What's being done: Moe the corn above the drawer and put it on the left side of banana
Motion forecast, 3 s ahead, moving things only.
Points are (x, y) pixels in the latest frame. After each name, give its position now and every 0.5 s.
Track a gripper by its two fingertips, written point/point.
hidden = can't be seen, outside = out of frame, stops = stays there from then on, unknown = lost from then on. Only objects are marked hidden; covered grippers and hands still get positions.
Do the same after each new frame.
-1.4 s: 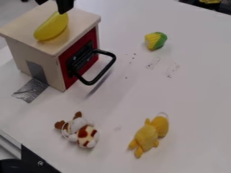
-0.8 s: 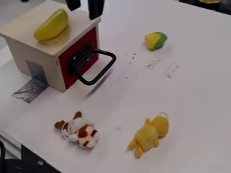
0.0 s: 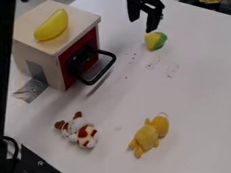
yellow and green toy corn: (156, 41) (158, 41) (158, 40) (159, 34) hidden hidden (16, 18)
black robot gripper: (132, 21)/(149, 33) (142, 38)/(158, 49) (144, 41)/(159, 52) (144, 37)/(160, 47) outside outside (0, 25)/(18, 33)

